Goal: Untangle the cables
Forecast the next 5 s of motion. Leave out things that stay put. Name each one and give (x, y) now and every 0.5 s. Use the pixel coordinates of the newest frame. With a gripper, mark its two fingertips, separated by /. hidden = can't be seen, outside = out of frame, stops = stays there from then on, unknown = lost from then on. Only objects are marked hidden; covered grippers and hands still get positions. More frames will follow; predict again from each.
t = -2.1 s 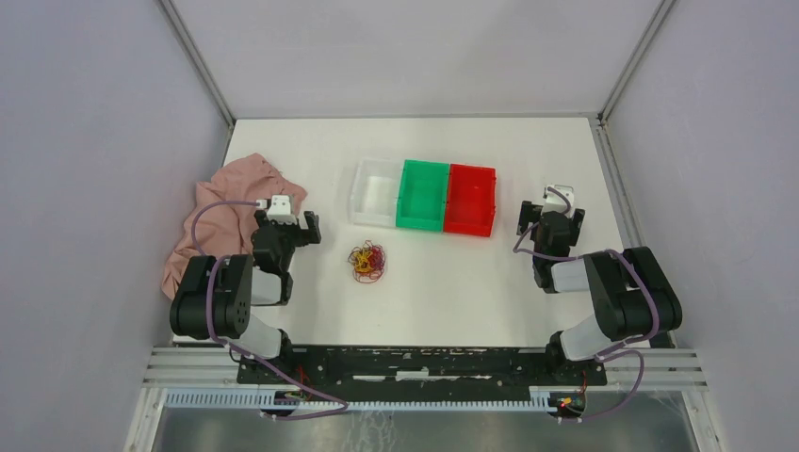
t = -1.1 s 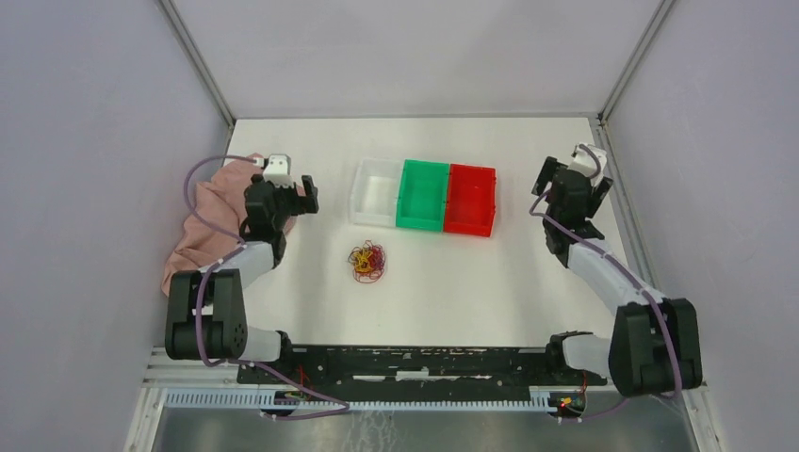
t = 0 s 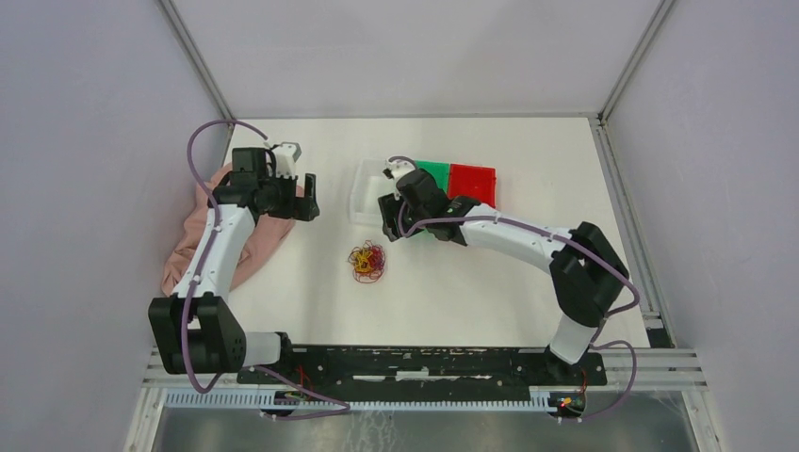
yellow and purple cable tangle: (367, 261) (366, 262) (364, 262) (361, 258) (351, 252) (339, 251) (337, 258) (336, 266) (343, 266) (353, 268) (364, 275)
thin red cable: (368, 261) (368, 262) (367, 261) (363, 257) (352, 249) (342, 247) (339, 253) (336, 260) (341, 258) (345, 253) (346, 249)
robot's left gripper: (286, 208)/(318, 212) (288, 209)/(319, 214) (295, 213)/(324, 218) (309, 222)/(333, 236) (318, 217)/(334, 239) (328, 226)/(331, 231) (331, 220)/(331, 220) (332, 217)/(332, 217) (332, 209)/(332, 209) (333, 203)/(333, 203) (334, 196)/(334, 196)
robot's right gripper: (386, 228)/(404, 220) (366, 253)/(377, 246) (368, 244)/(368, 244) (357, 235)/(357, 235) (335, 225)/(335, 225) (322, 223)/(322, 223) (324, 231)/(324, 231) (357, 218)/(366, 215) (356, 219)/(369, 213) (335, 242)/(351, 231) (316, 240)/(341, 226)

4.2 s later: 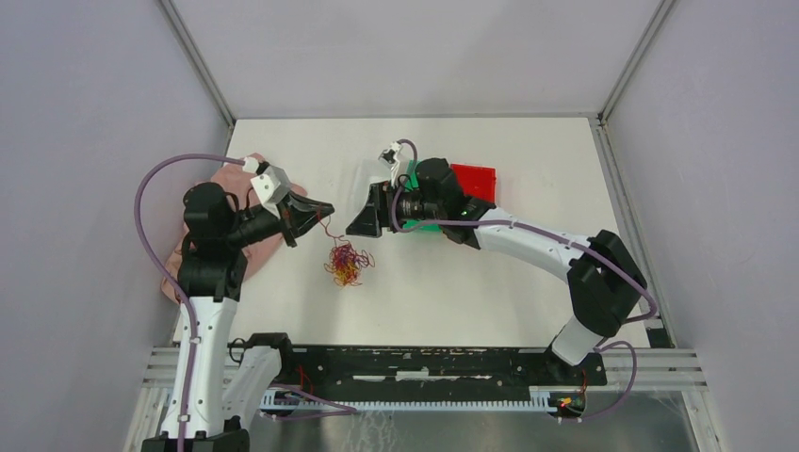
yellow and purple cable tangle: (347, 265) (358, 271) (368, 278) (379, 294) (358, 283) (337, 271) (367, 284) (324, 265) (337, 274) (332, 279) (314, 279)
thin red cable: (345, 255) (346, 251) (346, 247) (346, 238) (330, 228) (314, 218) (325, 214) (304, 206) (311, 210) (311, 208) (298, 188)
robot's left gripper: (333, 207)/(333, 207) (334, 200)/(334, 200) (332, 186)/(332, 186) (318, 145)/(318, 145) (287, 84)/(287, 84) (297, 107)/(297, 107) (300, 109)/(300, 109) (301, 107)/(301, 107) (300, 107)/(300, 107) (302, 103)/(302, 103) (297, 90)/(297, 90)
robot's right gripper: (347, 231)/(362, 224) (322, 235)/(343, 223) (328, 247)/(353, 235) (352, 263)/(377, 252) (360, 267)/(386, 257) (357, 254)/(377, 234) (321, 245)/(335, 222) (315, 253)/(327, 241) (308, 251)/(322, 238) (308, 254)/(315, 246) (300, 262)/(307, 256)

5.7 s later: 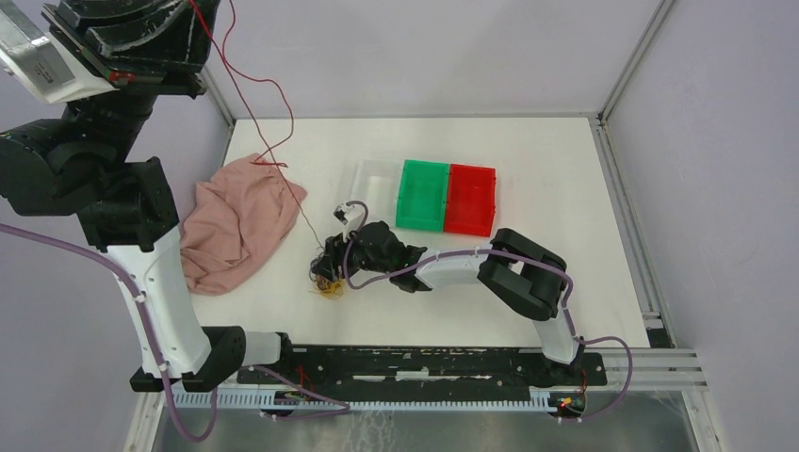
yellow and purple cable tangle: (327, 280) (335, 278) (349, 278) (362, 276) (371, 276) stops
thin red cable: (272, 144) (250, 140) (237, 150) (251, 150) (267, 157) (281, 166) (289, 176) (307, 213) (325, 242) (332, 254) (331, 256)
robot's left gripper: outside outside outside outside outside outside (214, 11)/(214, 11) (302, 201)/(312, 203) (333, 229)/(345, 252) (335, 223)/(342, 236) (329, 209)/(339, 221)
robot's right gripper: (313, 268)/(326, 259) (328, 273)/(341, 265) (351, 269)/(359, 266) (373, 265)/(395, 254) (339, 242)/(354, 217) (320, 238)/(329, 219) (323, 218)/(323, 218) (339, 216)/(339, 216) (344, 223)/(344, 223) (341, 229)/(341, 229) (337, 234)/(337, 234)

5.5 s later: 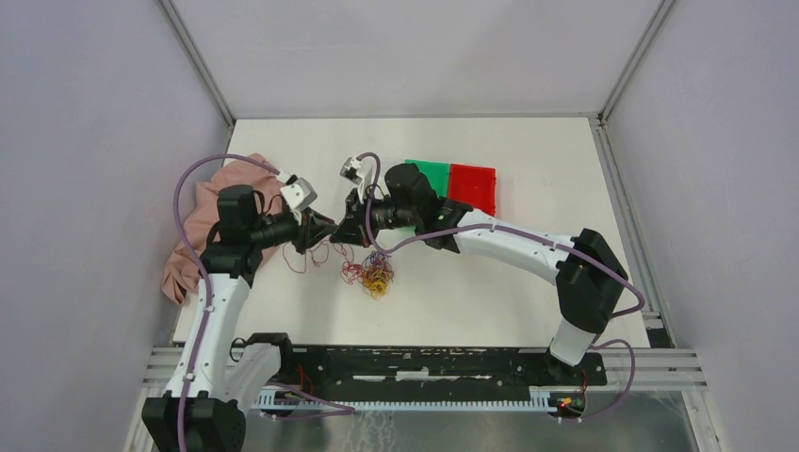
yellow and purple cable tangle: (377, 275) (377, 276) (354, 291) (340, 287) (349, 285) (364, 281) (372, 277) (372, 277) (372, 277) (397, 275) (424, 272)
thin red cable: (331, 257) (332, 255) (325, 253) (317, 239) (317, 202) (307, 188) (312, 184) (287, 161) (266, 135) (240, 116) (213, 97)
robot's left gripper: (334, 223)/(337, 226) (333, 207)/(333, 207) (328, 185)/(328, 185) (322, 160)/(322, 160) (289, 91)/(289, 91) (264, 65)/(264, 65) (275, 74)/(275, 74) (257, 30)/(257, 30) outside outside outside
robot's right gripper: (331, 238)/(331, 238) (313, 237)/(316, 232) (314, 254)/(315, 253) (309, 250)/(310, 249) (331, 278)/(335, 274) (352, 284)/(358, 280) (348, 259)/(368, 237) (315, 241)/(335, 216) (301, 230)/(323, 208) (365, 273)/(382, 259) (417, 257)/(427, 255)

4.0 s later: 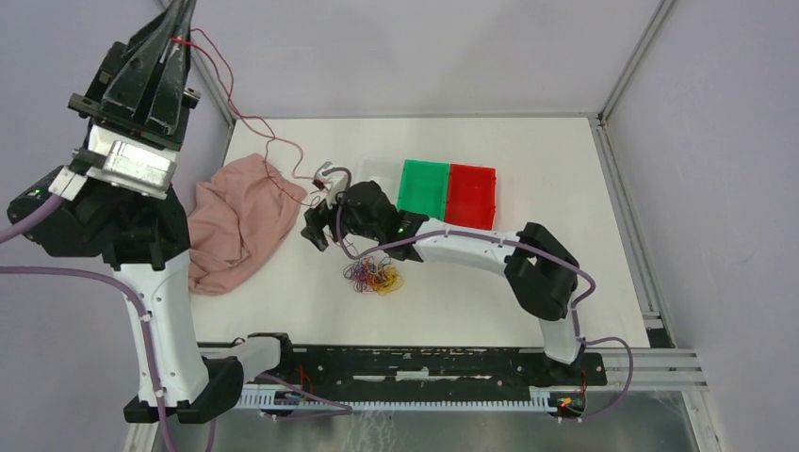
yellow and purple cable tangle: (372, 277) (399, 274) (425, 272) (439, 271) (435, 272) (430, 274) stops
thin red cable: (265, 134) (238, 115) (212, 95) (210, 95) (234, 117) (257, 138) (282, 156) (311, 152) (348, 168) (382, 163) (387, 156)
robot's left gripper: outside outside outside outside outside outside (266, 5)/(266, 5) (258, 18)/(258, 18) (331, 103)/(331, 103) (374, 127)/(374, 127) (369, 133)/(369, 133)
robot's right gripper: (303, 231)/(324, 209) (367, 271)/(383, 258) (420, 257)/(429, 255) (406, 266)/(424, 257) (382, 248)/(402, 231) (314, 189)/(330, 164) (276, 239)/(282, 214) (300, 191)/(300, 191) (349, 125)/(349, 125) (355, 101)/(355, 101) (376, 109)/(376, 109)

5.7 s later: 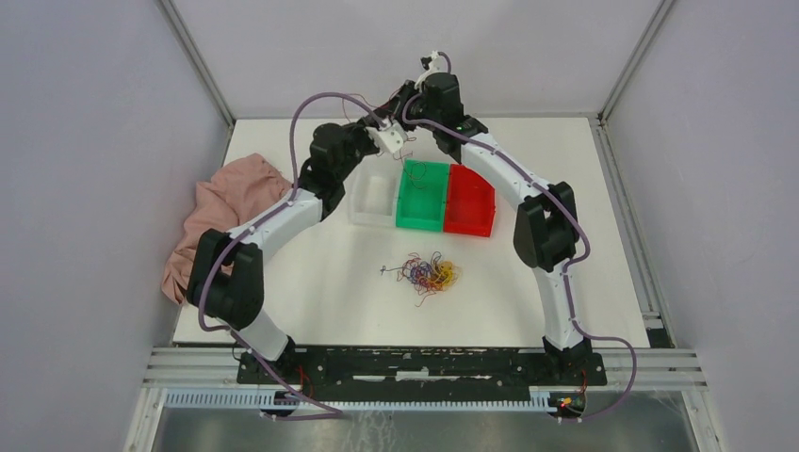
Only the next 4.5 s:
thin red cable: (390, 145) (401, 155) (393, 145) (391, 152) (387, 154) (384, 163) (383, 175) (380, 186) (381, 190) (385, 199)
robot's left gripper: (374, 114)/(374, 114) (381, 161)/(381, 161) (379, 131)/(379, 131) (380, 136)/(380, 136) (379, 108)/(379, 108) (372, 101)/(372, 101) (372, 119)/(372, 119) (372, 130)/(372, 130) (378, 142)/(378, 142) (376, 149)/(376, 149)
robot's right gripper: (376, 112)/(376, 112) (381, 123)/(381, 123) (380, 112)/(380, 112) (378, 115)/(378, 115) (364, 105)/(364, 105) (350, 112)/(350, 112) (365, 150)/(370, 152) (391, 174)/(412, 172) (426, 176)/(442, 174) (432, 174)/(447, 174)

